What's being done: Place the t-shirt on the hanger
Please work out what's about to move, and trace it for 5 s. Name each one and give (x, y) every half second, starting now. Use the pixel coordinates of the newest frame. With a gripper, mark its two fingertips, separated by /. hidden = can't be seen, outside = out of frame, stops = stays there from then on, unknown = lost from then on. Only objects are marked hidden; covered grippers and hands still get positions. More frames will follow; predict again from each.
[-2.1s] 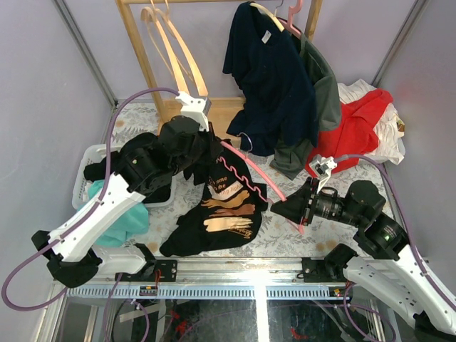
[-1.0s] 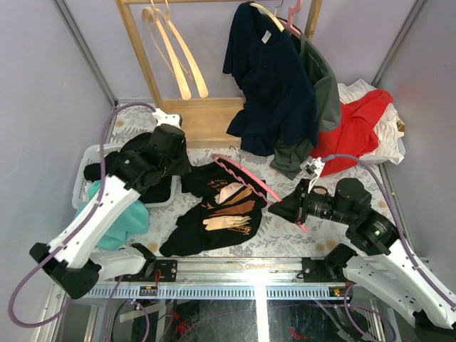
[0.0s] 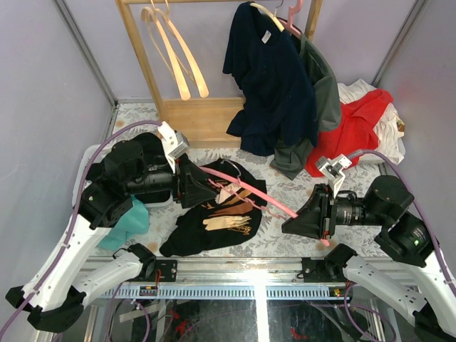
pink hanger: (255, 201) (253, 207) (251, 214) (235, 222) (240, 222) (245, 225) (246, 225) (267, 213) (302, 200) (307, 201) (303, 205)
robot's left gripper: (212, 178)/(219, 193) (209, 181)/(211, 202) (214, 180)/(219, 197) (221, 197)/(221, 197) (225, 198)/(225, 198) (231, 201)/(231, 201) (231, 201)/(232, 201) (226, 167)/(233, 176) (204, 159)/(215, 159) (192, 151)/(204, 151) (182, 154)/(195, 155)
robot's right gripper: (281, 227)/(280, 225) (275, 228)/(275, 227) (278, 234)/(277, 232) (278, 234)/(278, 233) (273, 227)/(276, 217) (256, 218)/(257, 210) (249, 211)/(249, 207) (266, 196)/(267, 195) (305, 182)/(307, 182) (304, 186)/(307, 185) (302, 190)/(304, 189)

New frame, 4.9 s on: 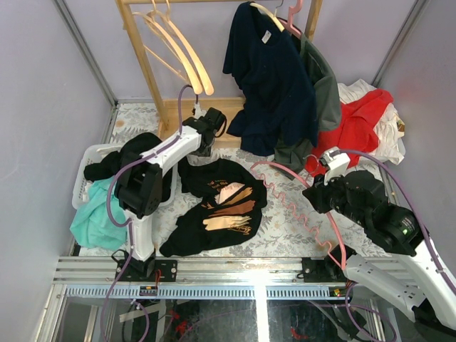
pink hanger: (304, 205) (301, 207) (300, 208) (304, 205) (306, 208) (293, 226) (284, 226) (285, 224) (288, 224) (287, 226) (282, 227)
black printed t-shirt: (217, 209) (217, 209) (218, 209) (220, 212) (220, 216) (218, 219) stops
robot's left gripper: (184, 153)/(196, 154) (182, 159)/(191, 160) (186, 178)/(198, 179) (214, 184)/(214, 184) (240, 200)/(240, 200) (210, 246)/(210, 246) (204, 239)/(210, 238) (188, 226)/(200, 224) (201, 221)/(214, 220) (202, 228)/(202, 228) (203, 211)/(203, 211)
robot's right gripper: (302, 190)/(304, 189) (301, 192)/(303, 190) (299, 193)/(301, 191) (300, 191)/(302, 190) (305, 190)/(307, 188) (291, 212)/(293, 210) (275, 211)/(276, 210) (282, 210)/(284, 208) (285, 209)/(286, 208) (283, 210)/(285, 209) (276, 212)/(278, 210)

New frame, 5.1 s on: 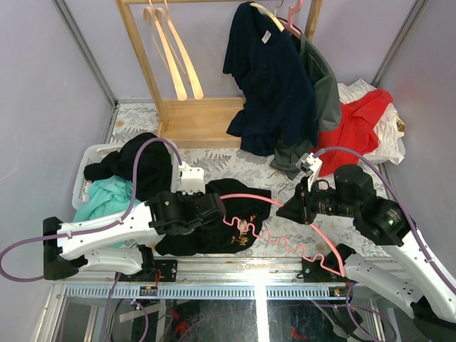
pink hanger: (281, 227) (277, 229) (267, 224) (276, 211) (277, 211) (272, 218) (270, 223) (262, 214) (253, 200) (262, 183) (257, 172)
black printed t-shirt: (217, 219) (217, 219) (217, 218) (219, 216) (219, 215) (217, 215) (214, 213) (215, 208) (217, 203) (223, 198) (228, 193)
robot's left gripper: (201, 210)/(201, 210) (201, 206)/(201, 206) (214, 192)/(214, 192) (221, 184)/(221, 184) (228, 175)/(228, 175) (229, 169)/(229, 169) (231, 161)/(231, 161) (239, 153)/(239, 153) (257, 152)/(257, 152) (268, 154)/(269, 154) (286, 167)/(286, 167)
robot's right gripper: (275, 211)/(276, 210) (277, 215)/(278, 214) (265, 211)/(266, 210) (276, 197)/(277, 195) (274, 196)/(275, 194) (268, 206)/(269, 205) (267, 212)/(268, 211) (260, 209)/(260, 207) (255, 187)/(256, 185) (274, 174)/(275, 172) (271, 167)/(272, 165)

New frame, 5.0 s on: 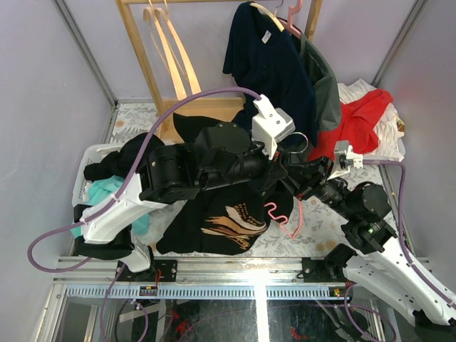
pink hanger: (256, 171) (272, 168) (286, 179) (283, 207) (273, 227) (268, 236) (267, 238) (262, 236) (251, 230) (239, 223) (233, 225)
black printed t-shirt: (228, 192) (239, 185) (256, 194) (253, 212) (250, 227) (247, 235) (247, 237) (243, 237) (237, 237) (226, 233) (217, 232)
robot's left gripper: (287, 168)/(287, 169) (291, 175)/(302, 187) (268, 152)/(279, 171) (243, 129)/(263, 152) (272, 177)/(283, 206) (271, 204)/(278, 227) (280, 220)/(283, 229) (280, 221)/(280, 223) (267, 216)/(268, 218) (253, 207)/(254, 208) (236, 207)/(237, 209)
robot's right gripper: (271, 166)/(272, 164) (286, 167)/(287, 165) (300, 181)/(301, 179) (295, 205)/(295, 202) (287, 220)/(287, 217) (286, 230)/(285, 227) (286, 235)/(285, 232) (283, 232)/(282, 228) (286, 233)/(286, 216) (300, 192)/(313, 184) (288, 205)/(297, 198)

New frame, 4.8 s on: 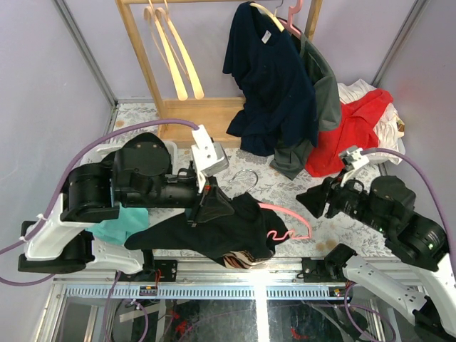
pink hanger: (232, 220) (235, 235) (242, 247) (249, 246) (252, 242) (255, 234) (252, 226) (242, 222) (233, 213) (229, 205) (231, 201)
black printed t-shirt: (217, 229) (217, 238) (221, 248) (226, 248) (228, 246) (231, 241) (232, 237) (228, 234) (226, 228) (227, 221) (234, 219)
robot's left gripper: (237, 204)/(237, 206) (238, 215)/(239, 217) (246, 224)/(245, 226) (256, 222)/(256, 224) (258, 219)/(258, 221) (263, 211)/(263, 213) (262, 202)/(262, 203) (248, 199)/(248, 201) (233, 189)/(234, 191) (224, 178)/(225, 180) (220, 172)/(221, 173)
robot's right gripper: (295, 194)/(305, 188) (279, 223)/(283, 212) (283, 236)/(279, 224) (282, 242)/(276, 233) (278, 243)/(271, 234) (269, 237)/(265, 229) (268, 226)/(268, 225) (287, 214)/(287, 213) (298, 211)/(298, 211) (313, 207)/(313, 206) (329, 206)/(329, 206)

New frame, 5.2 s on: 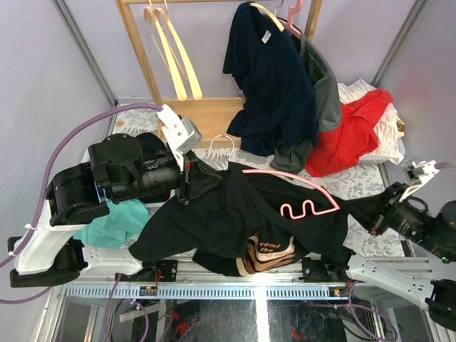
pink hanger: (232, 200) (222, 188) (220, 185) (214, 193) (213, 212) (214, 231) (214, 237) (216, 237) (217, 233) (216, 224) (213, 214)
black printed t-shirt: (238, 219) (233, 219) (217, 215) (208, 214) (202, 227) (199, 239) (199, 242) (201, 244) (203, 242) (206, 237) (210, 231)
robot's left gripper: (222, 171)/(223, 172) (215, 164)/(216, 165) (211, 161)/(212, 162) (205, 164)/(205, 165) (198, 186)/(198, 188) (211, 206)/(211, 207) (211, 208)/(211, 210) (214, 209)/(214, 210) (216, 207)/(216, 208) (213, 197)/(213, 198) (206, 185)/(207, 186)
robot's right gripper: (340, 199)/(341, 199) (387, 191)/(387, 191) (341, 192)/(345, 191) (285, 211)/(294, 208) (273, 219)/(280, 217) (264, 227)/(267, 223) (245, 233)/(250, 234) (250, 253)/(254, 249) (259, 255)/(259, 255) (285, 236)/(285, 236) (295, 228)/(295, 228)

